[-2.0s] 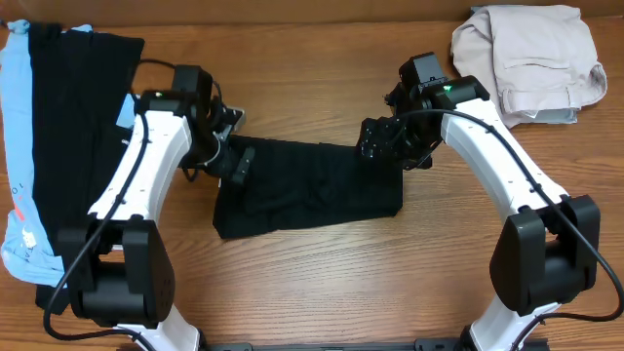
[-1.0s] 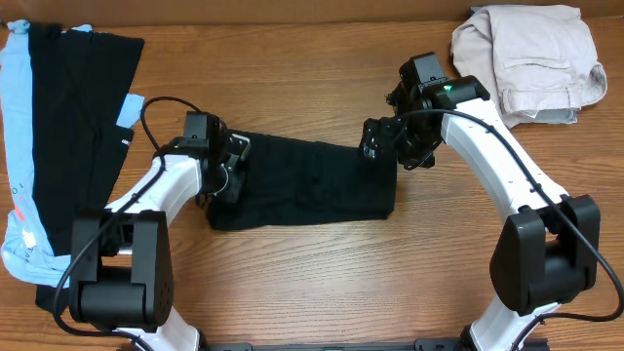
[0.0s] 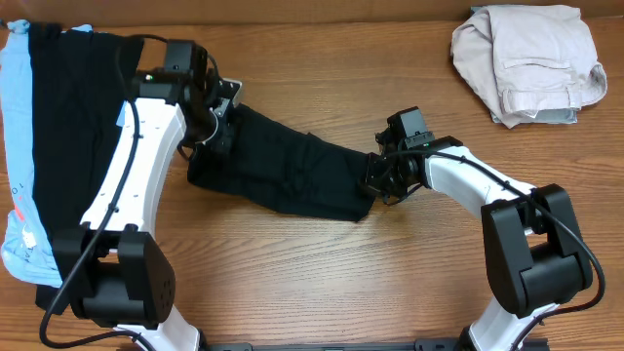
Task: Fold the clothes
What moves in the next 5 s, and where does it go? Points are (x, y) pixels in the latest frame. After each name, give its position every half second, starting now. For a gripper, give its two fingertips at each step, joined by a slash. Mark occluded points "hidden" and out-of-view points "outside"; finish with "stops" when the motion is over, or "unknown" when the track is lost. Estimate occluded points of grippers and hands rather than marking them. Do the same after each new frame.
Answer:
black garment: (280, 168) (300, 170) (320, 173) (330, 173) (331, 169) (331, 169) (331, 169) (338, 173) (342, 178) (343, 181) (328, 179)
robot's left gripper: (229, 145)/(229, 145) (305, 150)/(305, 151) (350, 172)/(351, 172) (346, 164)/(368, 177) (351, 47)/(394, 68) (254, 22)/(304, 30) (248, 25)/(299, 33) (247, 28)/(298, 38) (235, 29)/(288, 40) (230, 28)/(284, 40) (229, 28)/(283, 41)
robot's right gripper: (358, 188)/(358, 188) (356, 187)/(356, 187) (356, 187)/(356, 187) (431, 116)/(434, 119) (452, 125)/(465, 137) (327, 188)/(349, 191) (325, 200)/(325, 200) (367, 210)/(367, 210) (373, 209)/(403, 217) (354, 179)/(392, 189) (350, 183)/(352, 183)

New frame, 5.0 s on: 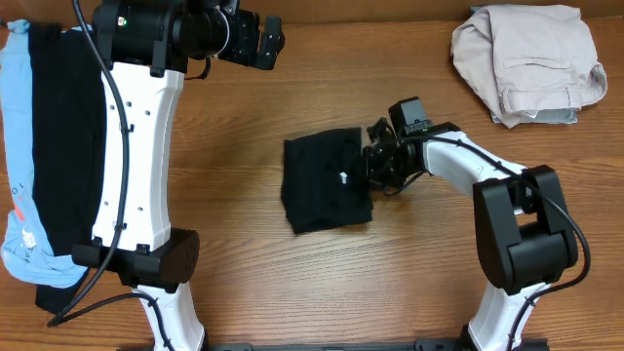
black garment: (328, 179) (376, 105) (465, 39) (532, 25) (547, 40) (549, 45) stops
robot's right gripper: (350, 183)/(352, 183) (387, 106)/(388, 107) (521, 2)/(522, 4) (557, 19)/(556, 21) (563, 67)/(560, 96) (586, 52)/(613, 78) (500, 130)/(532, 152) (502, 130)/(546, 131) (500, 129)/(546, 122) (498, 122)/(540, 116) (499, 118)/(540, 111)

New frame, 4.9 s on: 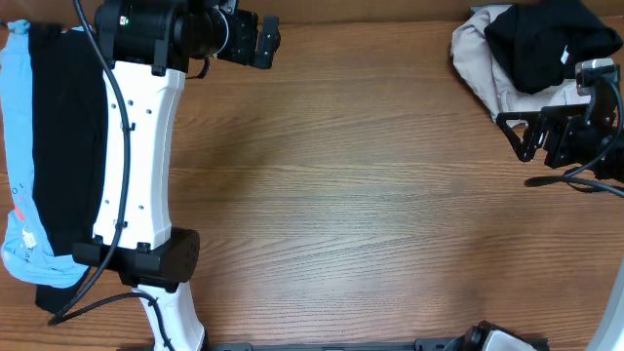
robot's left gripper: (224, 28)/(279, 40) (224, 28)/(279, 40) (224, 28)/(279, 40) (224, 28)/(279, 40) (224, 28)/(278, 40) (224, 28)/(278, 40) (224, 28)/(278, 40) (224, 28)/(279, 40) (215, 32)/(270, 44) (170, 101)/(231, 117) (185, 190)/(238, 203)
robot's right gripper: (499, 119)/(540, 112) (501, 113)/(544, 103) (499, 113)/(541, 98) (410, 158)/(453, 116) (406, 208)/(454, 177) (409, 218)/(456, 195) (413, 216)/(463, 194) stops

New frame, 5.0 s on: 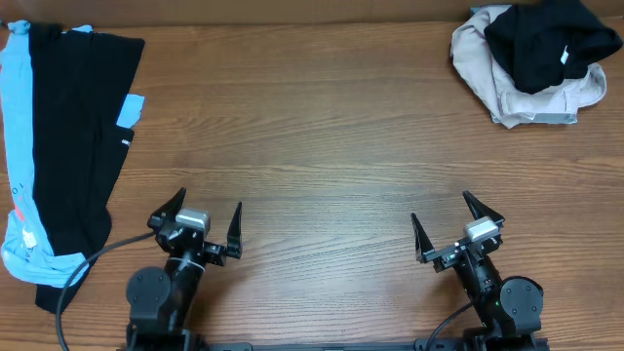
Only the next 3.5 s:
robot's left gripper: (185, 190)/(238, 203) (180, 203)/(232, 212) stops

